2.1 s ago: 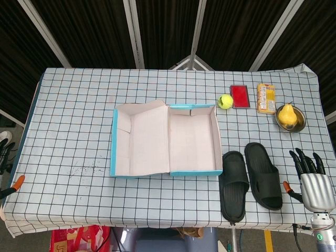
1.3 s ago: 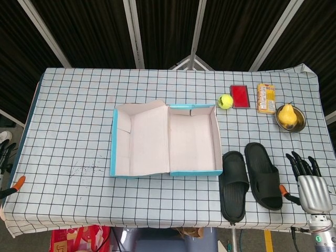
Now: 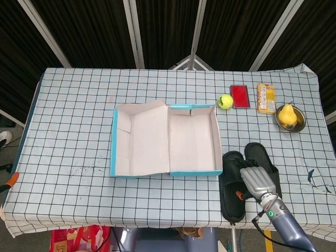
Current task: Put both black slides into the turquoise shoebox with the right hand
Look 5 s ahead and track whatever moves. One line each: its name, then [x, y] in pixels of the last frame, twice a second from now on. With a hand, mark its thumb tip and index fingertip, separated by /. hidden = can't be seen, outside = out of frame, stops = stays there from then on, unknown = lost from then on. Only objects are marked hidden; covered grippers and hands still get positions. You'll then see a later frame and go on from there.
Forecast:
black slide sandal: [234, 186] [234, 186] [233, 189] [232, 192] [240, 188] [251, 172] [244, 150] [213, 133] [194, 125] [195, 121] [193, 124]
left robot hand: [17, 173]/[5, 140] [17, 173]/[4, 140] [18, 172]/[5, 139] [19, 172]/[7, 139] [19, 173]/[4, 138] [19, 172]/[4, 138] [20, 172]/[8, 139] [19, 171]/[8, 138] [19, 171]/[7, 138] [22, 170]/[12, 138] [24, 170]/[15, 138]
right robot hand: [237, 192]/[232, 160] [233, 186]/[228, 156] [234, 185]/[229, 158] [236, 186]/[231, 160] [245, 182]/[241, 156] [258, 168]/[256, 140] [252, 148]/[250, 118] [223, 129]/[219, 100] [206, 121]/[204, 92] [208, 121]/[205, 92] [205, 124]/[203, 97]

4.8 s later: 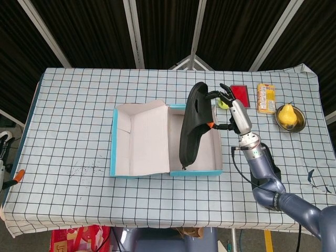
black slide sandal: [195, 124] [190, 124] [189, 127] [189, 129] [189, 131] [189, 135] [187, 138] [183, 140] [182, 142] [184, 142] [185, 145]
right robot hand: [208, 124]/[205, 97] [201, 125]/[200, 98] [200, 128]/[198, 103] [199, 131]/[197, 107] [199, 133]/[197, 110] [198, 136]/[197, 114] [196, 139]/[194, 118] [190, 140]/[187, 119] [189, 141]/[185, 120] [191, 141]/[186, 121] [191, 143]/[186, 123]

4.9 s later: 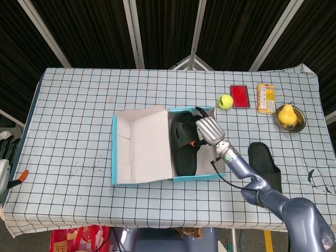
left robot hand: [28, 171]/[20, 139] [28, 171]/[21, 139] [28, 171]/[21, 139] [28, 171]/[21, 139] [28, 171]/[21, 139] [28, 171]/[21, 139] [27, 171]/[19, 139] [25, 170]/[17, 138] [23, 169]/[13, 136] [21, 167]/[10, 135] [23, 168]/[10, 135]
right robot hand: [191, 143]/[186, 123] [191, 145]/[186, 125] [191, 146]/[185, 126] [191, 146]/[185, 126] [193, 147]/[186, 121] [196, 147]/[187, 118] [204, 148]/[193, 118] [227, 143]/[219, 110] [261, 150]/[259, 115] [277, 179]/[274, 146] [277, 194]/[272, 161]

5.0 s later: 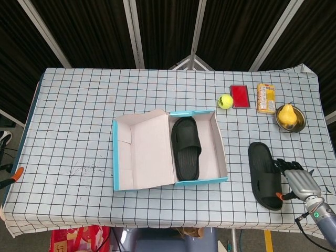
black slide sandal: [266, 176] [266, 176] [264, 174] [264, 174] [264, 175] [271, 174] [287, 165] [282, 141] [242, 127] [209, 134] [198, 133]
right robot hand: [277, 194]/[272, 161] [276, 202]/[273, 168] [266, 198]/[264, 165] [265, 196]/[262, 165] [265, 195]/[261, 168] [270, 193]/[268, 167] [285, 184]/[285, 157] [280, 162]/[282, 133] [244, 148]/[242, 117] [213, 153]/[209, 123] [202, 154]/[198, 124]

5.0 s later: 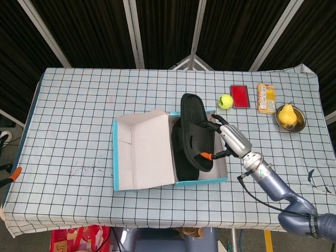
black slide sandal: [198, 133] [208, 143] [208, 152] [202, 150] [195, 146] [196, 145] [200, 145] [203, 145] [204, 145] stops
left robot hand: [20, 168]/[8, 135] [22, 167]/[10, 135] [21, 168]/[9, 135] [21, 168]/[8, 135] [21, 168]/[9, 134] [22, 167]/[11, 135] [24, 168]/[13, 135] [25, 168]/[14, 135] stops
right robot hand: [202, 154]/[198, 124] [212, 161]/[208, 133] [209, 166]/[205, 139] [202, 164]/[198, 137] [195, 158]/[192, 133] [197, 156]/[194, 132] [200, 156]/[198, 132] [203, 156]/[202, 133] [205, 156]/[204, 133] [206, 158]/[205, 135] [207, 161]/[206, 138]

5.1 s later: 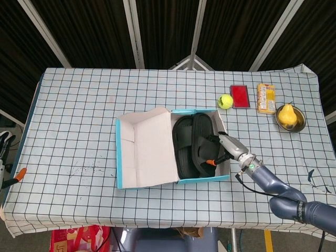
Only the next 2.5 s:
black slide sandal: [187, 148] [189, 148] [192, 149] [198, 150] stops
black slide sandal: [206, 146] [207, 146] [211, 147] [217, 147] stops
turquoise shoebox: [172, 148] [174, 148] [177, 150] [183, 150] stops
left robot hand: [26, 169]/[16, 136] [26, 169]/[16, 136] [26, 169]/[15, 136] [26, 169]/[15, 136] [24, 169]/[13, 136] [18, 169]/[3, 136]
right robot hand: [207, 162]/[207, 138] [208, 163]/[208, 139] [217, 165]/[211, 140] [225, 163]/[216, 136] [241, 158]/[236, 127] [281, 177]/[285, 149]

